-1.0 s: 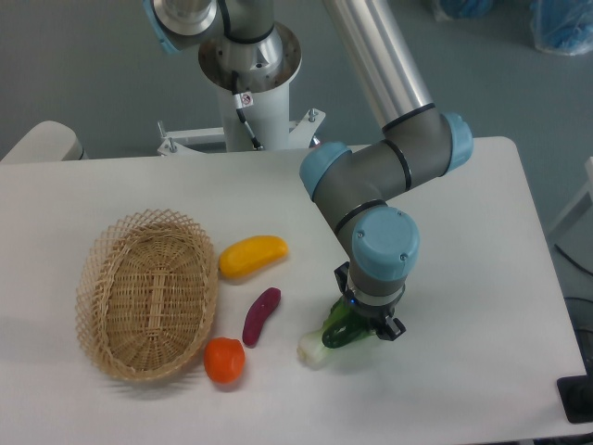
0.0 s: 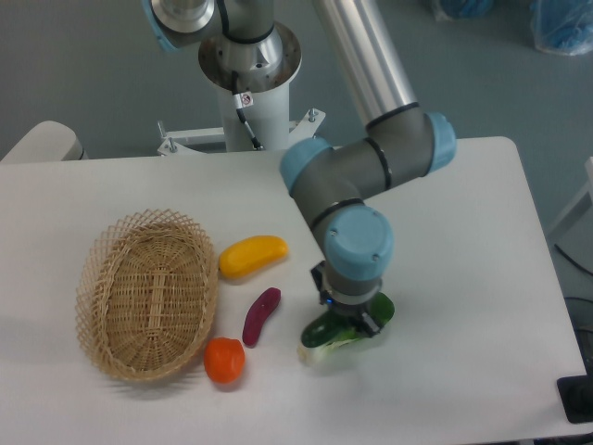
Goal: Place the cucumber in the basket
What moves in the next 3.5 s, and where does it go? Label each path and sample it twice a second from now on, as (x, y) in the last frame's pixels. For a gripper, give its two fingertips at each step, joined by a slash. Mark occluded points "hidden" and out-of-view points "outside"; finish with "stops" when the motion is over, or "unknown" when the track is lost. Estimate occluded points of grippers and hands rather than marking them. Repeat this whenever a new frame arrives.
dark green cucumber: (346, 320) (278, 304) (210, 287) (155, 277) (146, 289) (143, 293) stops
gripper: (349, 323)/(345, 318) (268, 299)/(264, 295) (191, 274)/(188, 269) (157, 281)/(154, 277) (156, 297)/(140, 279) (161, 316)/(131, 278) (221, 332)/(188, 293) (313, 347)/(278, 306)

